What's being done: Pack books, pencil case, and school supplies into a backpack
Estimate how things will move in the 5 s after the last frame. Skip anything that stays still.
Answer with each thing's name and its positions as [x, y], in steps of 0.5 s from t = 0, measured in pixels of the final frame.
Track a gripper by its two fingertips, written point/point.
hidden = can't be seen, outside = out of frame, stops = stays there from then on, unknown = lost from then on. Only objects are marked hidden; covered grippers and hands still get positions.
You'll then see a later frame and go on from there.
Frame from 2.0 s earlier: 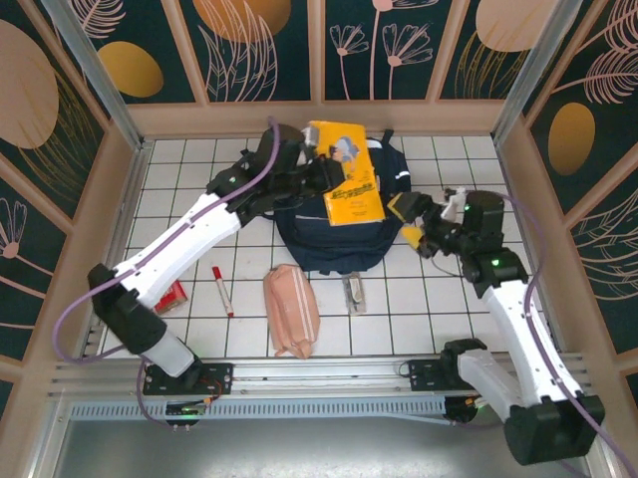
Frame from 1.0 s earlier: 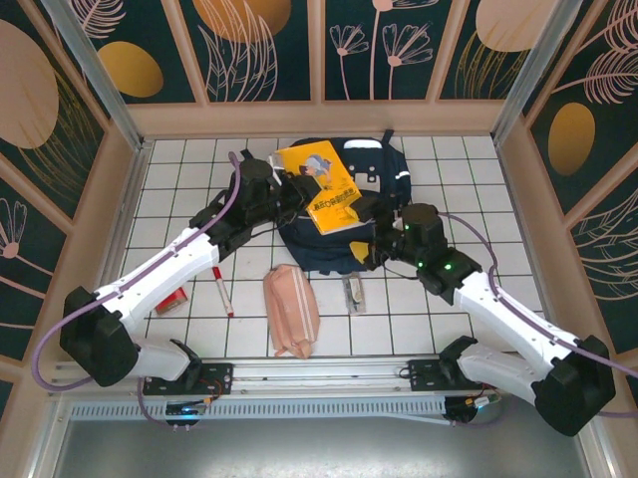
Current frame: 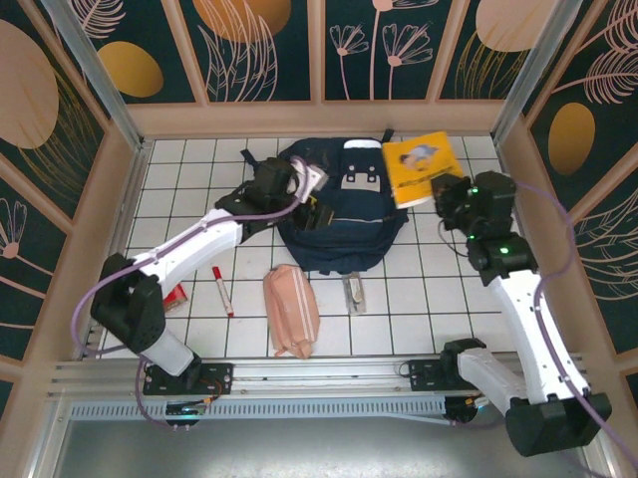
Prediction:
yellow book: [424, 169] [448, 182] [426, 198] [390, 220] [353, 211] [344, 193] [319, 195] [320, 199] [324, 201] hidden hidden
left gripper: [333, 213]/[324, 227] [336, 241]/[326, 245] [336, 218]/[332, 220] [343, 166]/[340, 168] [350, 163]/[346, 166] [351, 172]/[347, 175] [345, 179]/[341, 182] [343, 183]/[339, 186] [343, 189]/[340, 192] [348, 202]/[343, 207] [328, 202]/[320, 218]
right gripper: [434, 181]/[435, 189] [456, 192]/[457, 199] [441, 206]/[442, 213] [415, 226]/[417, 232] [377, 214]/[378, 220] [358, 205]/[360, 211] [336, 211]/[338, 218] [347, 209]/[355, 229] [370, 207]/[380, 236] [397, 219]/[392, 237] [375, 229]/[371, 247]

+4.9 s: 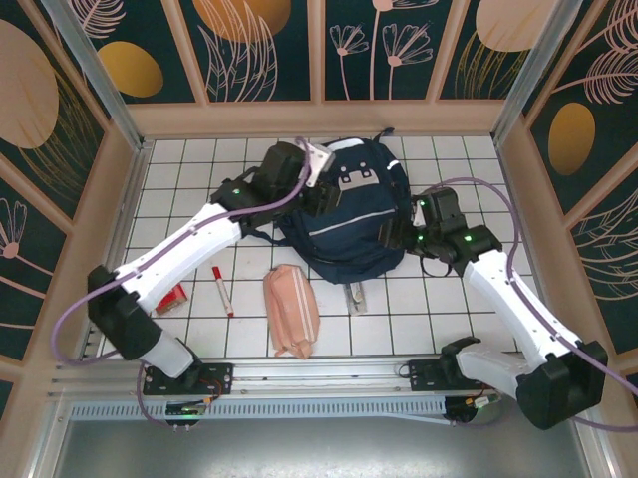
navy backpack: [340, 207] [340, 207] [340, 207] [341, 205] [335, 200] [328, 194] [326, 192] [327, 192] [330, 192] [333, 194] [336, 197]
small clear plastic case: [354, 293] [354, 293] [354, 293] [353, 292] [348, 290] [344, 287] stops
left gripper: [339, 199]/[329, 214] [293, 207]/[291, 225] [284, 201]/[283, 213] [284, 210]/[282, 215] [282, 219]/[279, 224] [281, 227]/[277, 233] [279, 232]/[275, 237] [279, 233]/[275, 238] [285, 230]/[281, 235] [286, 227]/[282, 232] [284, 211]/[282, 217]
right gripper: [384, 224]/[380, 242] [342, 247]/[341, 264] [326, 255]/[325, 271] [330, 251]/[329, 264] [316, 251]/[315, 264] [303, 251]/[302, 264] [288, 245]/[288, 255] [278, 236]/[281, 245] [296, 240]/[299, 253] [327, 255]/[327, 264] [342, 256]/[342, 265]

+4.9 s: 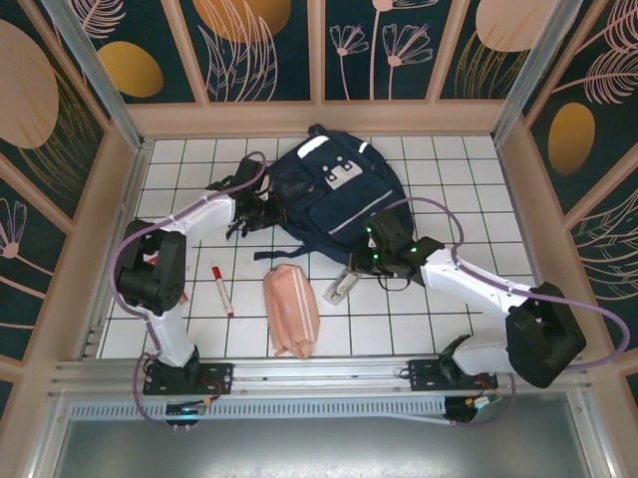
navy backpack: [339, 196] [325, 200] [320, 201] [323, 197] [318, 202] stops
pink pencil case: [291, 310] [291, 310] [288, 311] [288, 311] [280, 313] stops
small clear plastic case: [342, 286] [340, 288] [332, 294] [332, 294] [330, 297] stops
left gripper: [285, 213]/[282, 219] [277, 202]/[279, 211] [276, 233]/[270, 240] [280, 221]/[276, 227] [266, 201]/[264, 210] [274, 230]/[261, 248] [267, 232]/[256, 245] [256, 226]/[250, 231] [253, 225]/[247, 230] [262, 240]/[256, 245] [276, 237]/[270, 244]
right gripper: [352, 257]/[352, 266] [302, 250]/[302, 259] [288, 253]/[289, 262] [345, 252]/[345, 260] [305, 256]/[306, 264] [284, 256]/[285, 265] [310, 250]/[311, 259] [348, 243]/[349, 251] [322, 253]/[323, 261] [317, 251]/[318, 259] [348, 238]/[348, 248]

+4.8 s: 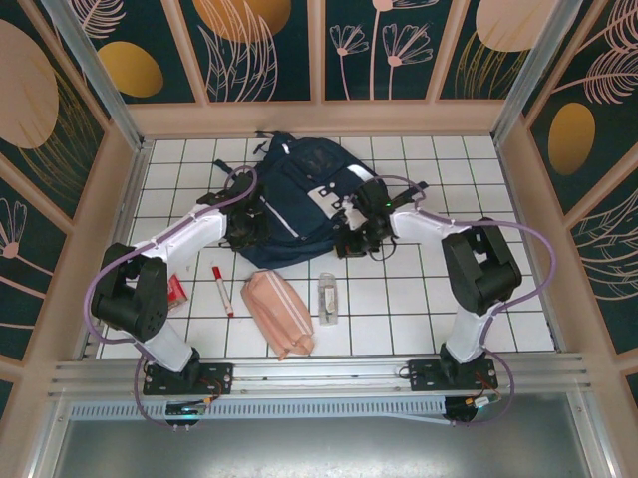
navy backpack: [312, 200] [316, 200] [319, 200] [322, 200] [323, 200] [323, 200] [324, 200] [324, 200] [327, 200] [331, 200] [334, 200]
left gripper: [263, 238]/[257, 243] [296, 236]/[288, 244] [328, 234]/[319, 246] [353, 231]/[344, 245] [350, 223]/[342, 233] [347, 216]/[341, 222] [345, 210]/[340, 213] [345, 209]/[340, 212] [345, 208]/[340, 211] [347, 206]/[342, 209] [350, 204]/[345, 207]
right gripper: [337, 246]/[338, 254] [365, 227]/[364, 239] [393, 208]/[389, 224] [413, 194]/[407, 212] [397, 198]/[395, 214] [381, 201]/[382, 216] [368, 204]/[372, 217] [368, 203]/[374, 216] [357, 217]/[362, 227] [344, 238]/[348, 246] [360, 228]/[358, 248]

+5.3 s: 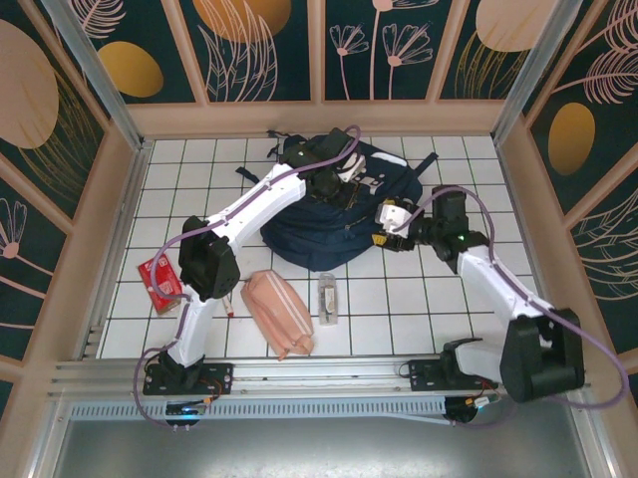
left gripper: [351, 204]/[346, 207] [351, 203]/[346, 206] [351, 204]/[346, 207] [352, 204]/[346, 209] [355, 205]/[345, 218] [351, 226]/[343, 242] [343, 234]/[332, 246] [324, 230]/[317, 243] [307, 227]/[302, 242] [308, 230]/[304, 243] [315, 232]/[311, 242]
right gripper: [381, 208]/[374, 239] [370, 206]/[365, 240] [367, 204]/[364, 237] [364, 204]/[363, 232] [356, 212]/[357, 221] [350, 214]/[351, 223] [347, 214]/[349, 223] [347, 213]/[348, 222] [355, 210]/[354, 227] [346, 217]/[346, 235] [331, 228]/[331, 242]

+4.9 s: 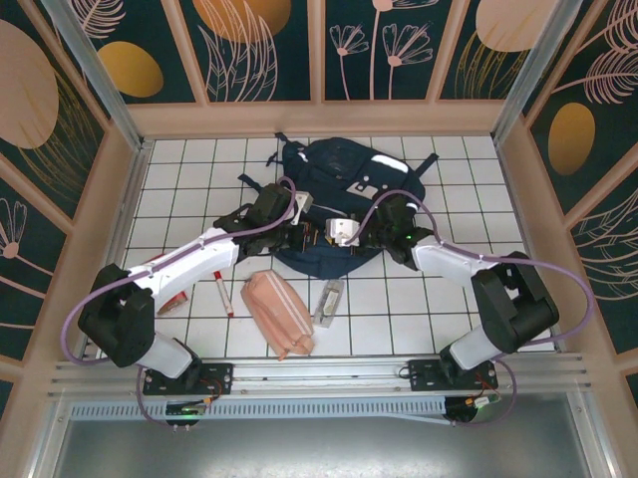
navy backpack: [343, 207] [351, 208] [358, 209] [362, 211] [365, 214] [366, 215] [367, 216] [369, 218] [372, 219] [363, 227] [367, 225]
left gripper: [317, 232]/[313, 242] [308, 232]/[303, 241] [311, 236]/[306, 245] [322, 243]/[317, 251] [328, 248]/[323, 256] [329, 248]/[324, 256] [330, 248]/[325, 256] [330, 247]/[325, 255] [322, 236]/[316, 246] [306, 210]/[301, 219] [301, 201]/[298, 212]
right gripper: [327, 229]/[328, 241] [345, 224]/[343, 245] [350, 225]/[348, 246] [347, 230]/[347, 244] [348, 232]/[348, 246] [347, 230]/[347, 250] [347, 227]/[346, 253] [344, 229]/[342, 254] [348, 236]/[349, 247] [356, 244]/[358, 255] [360, 228]/[358, 256]

